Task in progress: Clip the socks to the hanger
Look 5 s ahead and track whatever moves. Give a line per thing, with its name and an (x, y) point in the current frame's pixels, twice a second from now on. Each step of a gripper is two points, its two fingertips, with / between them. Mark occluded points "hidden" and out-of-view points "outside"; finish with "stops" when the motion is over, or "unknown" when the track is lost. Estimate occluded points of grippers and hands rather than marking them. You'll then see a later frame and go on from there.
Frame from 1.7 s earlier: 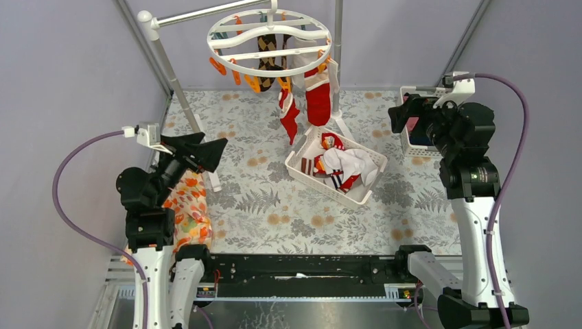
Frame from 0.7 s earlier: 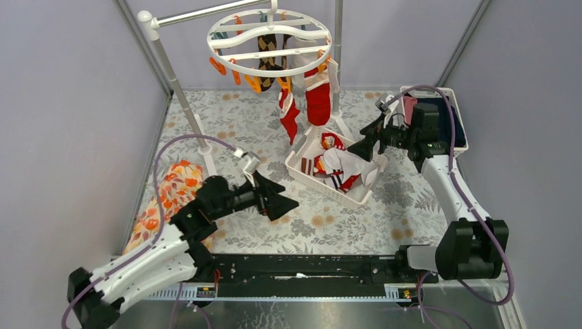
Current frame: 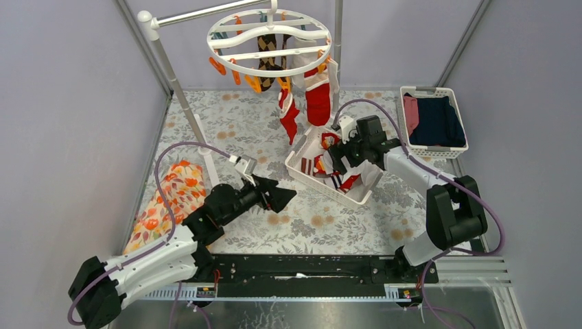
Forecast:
white sock with black stripes: (340, 164) (339, 163) (337, 159) (334, 154) (333, 152) (333, 150) (333, 155) (333, 164) (330, 170) (327, 176) (336, 187)
robot's left gripper: (280, 183)/(297, 191) (279, 185)/(294, 193) (297, 189)/(309, 203) (320, 172)/(332, 190) (326, 158)/(340, 172) (331, 159)/(331, 159) (332, 153)/(332, 153) (335, 148)/(335, 148) (324, 162)/(324, 162) (321, 163)/(321, 163) (290, 176)/(300, 202)
robot's right gripper: (335, 167)/(352, 153) (347, 166)/(349, 165) (345, 155)/(345, 155) (339, 134)/(339, 134) (338, 134)/(338, 134) (337, 134)/(337, 134) (348, 145)/(361, 130) (332, 174)/(326, 144) (328, 175)/(325, 165) (323, 171)/(323, 171) (339, 177)/(339, 177)

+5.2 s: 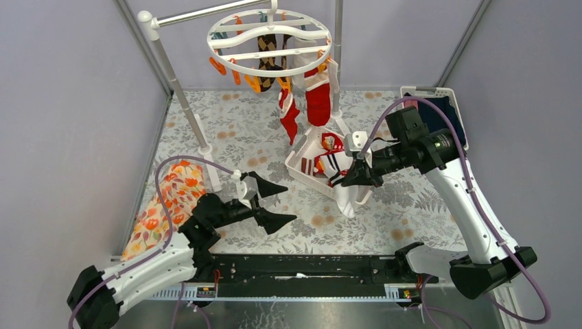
white sock with black stripes: (344, 194) (339, 197) (336, 197) (335, 197) (335, 197) (329, 194) (313, 200) (318, 199) (320, 197) (317, 194) (315, 191)
robot's left gripper: (289, 190)/(297, 215) (297, 193)/(301, 219) (315, 184)/(317, 208) (328, 183)/(328, 197) (330, 182)/(330, 188) (317, 181)/(317, 181) (313, 184)/(313, 184) (315, 182)/(315, 182) (316, 178)/(316, 178) (301, 172)/(307, 192) (310, 177)/(316, 195)
robot's right gripper: (341, 184)/(341, 184) (339, 186)/(339, 186) (337, 187)/(337, 187) (337, 187)/(337, 187) (337, 188)/(337, 188) (337, 185)/(337, 185) (335, 191)/(330, 165) (330, 191)/(325, 167) (327, 181)/(325, 174) (326, 180)/(326, 180) (323, 180)/(323, 180)

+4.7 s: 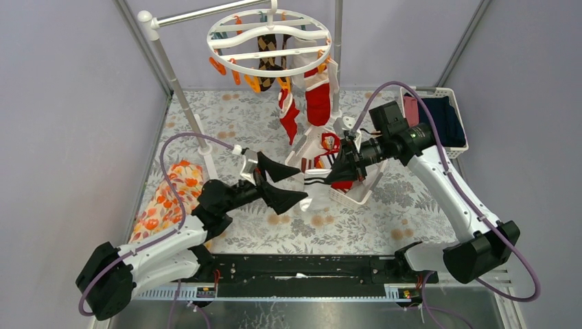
white sock with black stripes: (316, 191) (314, 191) (313, 192) (312, 192) (298, 188) (275, 179) (262, 180) (258, 182) stops
robot's left gripper: (301, 171)/(308, 192) (308, 174)/(313, 190) (308, 171)/(310, 179) (309, 174)/(310, 178) (302, 172)/(302, 172) (270, 164)/(270, 164) (260, 162)/(260, 162) (254, 163)/(254, 163) (254, 168)/(254, 168) stops
robot's right gripper: (324, 181)/(324, 181) (322, 179)/(322, 179) (322, 180)/(322, 180) (321, 180)/(321, 180) (324, 180)/(320, 162) (301, 148)/(305, 125) (258, 151)/(272, 122) (232, 121)/(257, 100) (238, 94)/(263, 85) (242, 88)/(263, 81) (242, 79)/(260, 74)

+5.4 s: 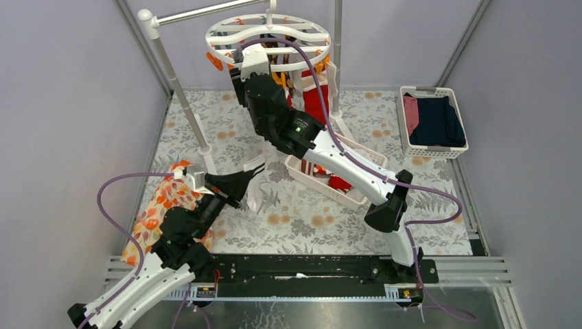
white round clip hanger: (268, 42) (270, 40) (271, 40) (271, 40) (271, 40) (271, 41) (271, 42) (273, 40) (282, 36) stops
robot's right gripper: (243, 78)/(257, 74) (242, 80)/(258, 76) (240, 77)/(258, 73) (242, 74)/(262, 71) (239, 78)/(261, 75) (243, 79)/(265, 76) (248, 72)/(271, 69) (255, 77)/(277, 74) (284, 59)/(306, 58) (298, 59)/(318, 59) (286, 74)/(307, 70)

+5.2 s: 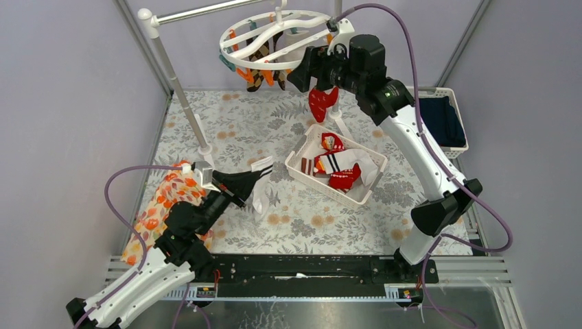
white sock with black stripes: (262, 186) (263, 185) (265, 185) (267, 185) (268, 185) (269, 185) (270, 184) (271, 182) (274, 181) (275, 181) (283, 177)
robot's left gripper: (261, 172)/(261, 172) (261, 171)/(261, 171) (263, 171)/(263, 171) (270, 170)/(270, 170) (270, 170)/(270, 170) (271, 170)/(271, 170) (272, 168)/(272, 168) (273, 167)/(273, 167) (275, 166)/(275, 166) (276, 167)/(276, 167) (284, 161)/(284, 161)
robot's right gripper: (288, 77)/(309, 72) (291, 112)/(302, 97) (321, 126)/(322, 91) (310, 91)/(308, 64) (283, 80)/(282, 71) (295, 77)/(295, 73) (320, 70)/(320, 67) (328, 71)/(328, 67) (343, 63)/(344, 52) (347, 83)/(347, 55) (326, 104)/(335, 72)

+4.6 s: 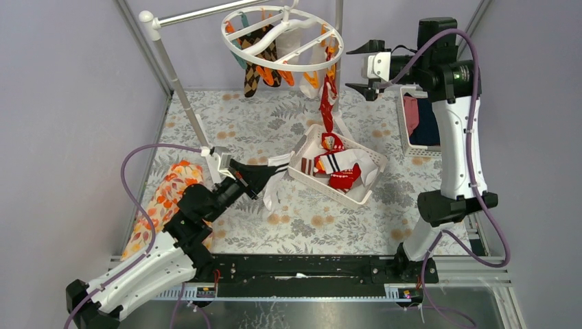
white sock with black stripes: (275, 181) (285, 175) (295, 169) (285, 170) (283, 173) (281, 174) (280, 174) (279, 174) (294, 159) (312, 141) (315, 127)
robot's left gripper: (277, 167)/(277, 167) (287, 158)/(287, 158) (298, 151)/(298, 151) (287, 153)/(287, 153) (284, 159)/(284, 159) (281, 160)/(281, 160) (280, 160)/(280, 160) (280, 160)/(280, 160) (297, 146)/(297, 146) (310, 117)/(310, 117) (311, 102)/(311, 102)
robot's right gripper: (344, 85)/(345, 56) (328, 107)/(338, 78) (309, 123)/(327, 96) (300, 109)/(327, 89) (297, 92)/(325, 81) (296, 79)/(320, 73) (298, 70)/(318, 66) (306, 67)/(315, 65) (303, 70)/(311, 68) (308, 68)/(316, 67) (309, 68)/(317, 67)

